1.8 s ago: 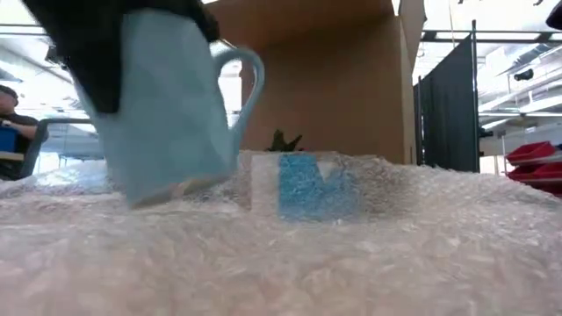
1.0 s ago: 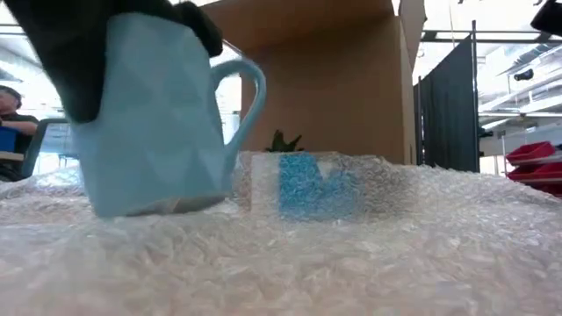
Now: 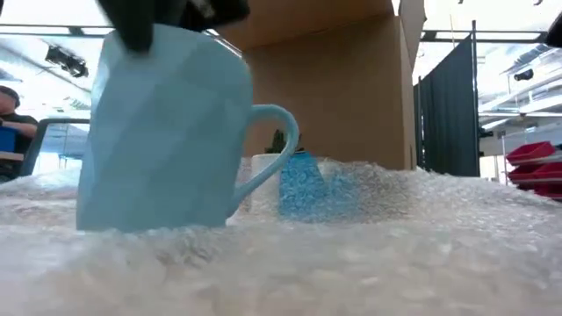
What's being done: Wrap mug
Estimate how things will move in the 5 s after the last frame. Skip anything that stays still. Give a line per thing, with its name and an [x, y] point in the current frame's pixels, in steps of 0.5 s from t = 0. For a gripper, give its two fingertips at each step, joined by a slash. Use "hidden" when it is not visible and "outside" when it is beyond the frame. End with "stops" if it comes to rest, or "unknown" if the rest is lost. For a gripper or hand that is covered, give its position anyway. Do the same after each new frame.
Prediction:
light blue faceted mug: [174, 130] [168, 132] [162, 134] stops
bubble wrap sheet: [281, 241] [281, 241] [281, 241] [281, 241] [281, 241] [283, 240] [295, 232] [317, 216] [339, 200] [342, 187] [342, 184]
left gripper: [138, 53]/[180, 61] outside outside outside outside outside outside outside [257, 33]/[266, 14] outside outside
right gripper: outside outside outside outside [534, 204]/[555, 216] [504, 194]/[522, 212] [462, 157]/[475, 176] [413, 92]/[422, 106] [360, 28]/[365, 37] [312, 2]/[318, 9] outside

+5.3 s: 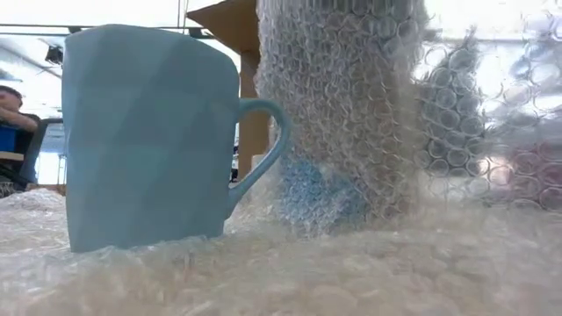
bubble wrap sheet: [341, 183] [338, 181] [335, 180] [334, 181] [320, 183] [256, 175] [229, 168] [166, 147] [182, 158] [248, 173] [308, 179]
left gripper: outside outside outside [234, 20]/[239, 15] [249, 41]/[255, 35] [252, 54]/[261, 47] [249, 55]/[258, 48] [250, 52]/[260, 46] [258, 51]/[267, 45] [264, 50]/[273, 44] [270, 48]/[279, 41]

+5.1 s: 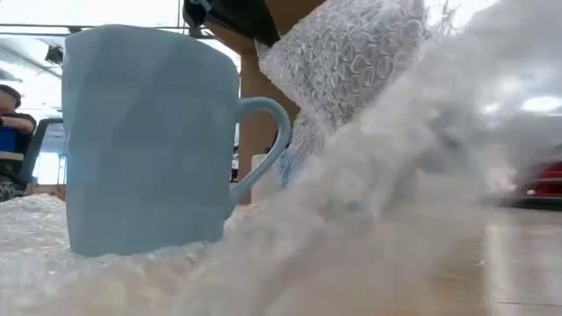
bubble wrap sheet: [321, 180] [329, 183] [323, 180] [303, 170] [280, 159] [240, 150] [179, 138] [157, 133] [159, 133] stops
left gripper: [271, 47]/[280, 40] [268, 49]/[277, 42] [266, 52]/[275, 45] [258, 44]/[266, 37] [243, 20]/[250, 14] outside outside outside outside outside outside

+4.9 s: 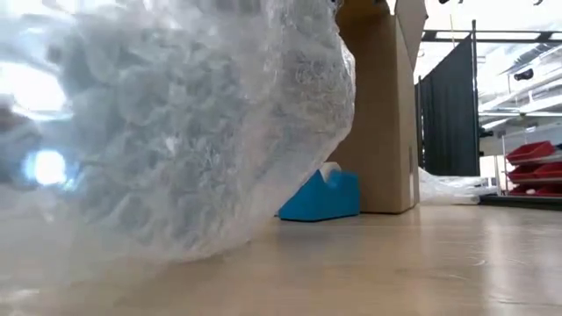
light blue faceted mug: [162, 136] [162, 136] [234, 134] [316, 134] [357, 141] [369, 142] stops
bubble wrap sheet: [162, 133] [164, 133] [219, 151] [315, 190] [332, 201] stops
left gripper: outside [44, 123]/[57, 114] [156, 119]/[165, 107] [230, 120]/[238, 107] [263, 157]/[277, 141] [275, 163]/[289, 149] [279, 143]/[292, 130] [281, 72]/[287, 48] [311, 43]/[308, 28] [323, 75]/[327, 51] [329, 71]/[334, 48]
right gripper: [230, 26]/[241, 26] [241, 35]/[252, 35] [302, 39]/[313, 39] [339, 50]/[350, 50] [356, 75]/[367, 75] [365, 69]/[375, 69] [372, 57]/[383, 57] [367, 69]/[377, 69] [364, 69]/[375, 69] [364, 51]/[376, 51] [363, 28]/[383, 28]

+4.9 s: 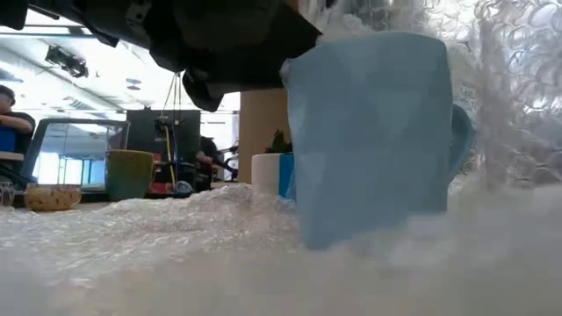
light blue faceted mug: [373, 141] [372, 141] [371, 141] [371, 141] [371, 140] [398, 134] [379, 143] [378, 143] [374, 143] stops
left gripper: [325, 75]/[330, 51] [347, 57]/[350, 37] [332, 66]/[335, 46] [330, 72]/[334, 51] [338, 72]/[342, 51] [361, 34]/[364, 19] [347, 48]/[350, 33] [347, 48]/[350, 33] outside outside outside
right gripper: [360, 22]/[382, 22] [373, 54]/[388, 54] [341, 42]/[382, 39] [342, 7]/[378, 7] [373, 48]/[391, 48] [397, 62]/[411, 62] [364, 39]/[380, 39] [372, 56]/[388, 56] [368, 52]/[385, 52] [364, 48]/[382, 48] [378, 88]/[393, 88]

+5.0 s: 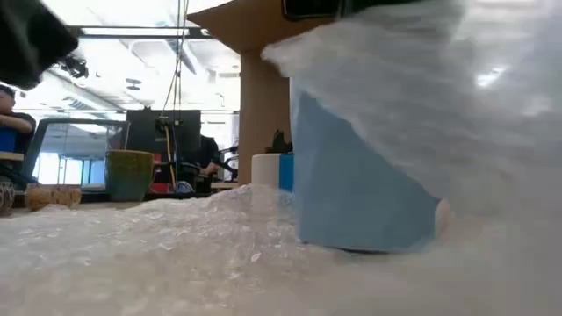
light blue faceted mug: [370, 143] [368, 143] [368, 143] [366, 143] [366, 143] [366, 143] [366, 143] [367, 143] [380, 143] [420, 144] [422, 145]
bubble wrap sheet: [334, 195] [327, 200] [327, 202] [325, 200] [281, 186] [303, 171] [325, 155] [327, 146] [332, 144] [388, 149] [386, 147]
left gripper: outside outside outside outside outside outside [294, 77]/[303, 68] [276, 69]/[285, 60] [256, 48]/[265, 39] outside [117, 83]/[128, 78]
right gripper: [378, 88]/[393, 88] [376, 101]/[392, 101] [378, 101]/[393, 101] [373, 75]/[389, 75] [356, 63]/[373, 63] [357, 66]/[375, 66] [359, 69]/[377, 69] [361, 72]/[379, 72] [371, 76]/[391, 76] [395, 74]/[418, 72] [378, 37]/[388, 26]

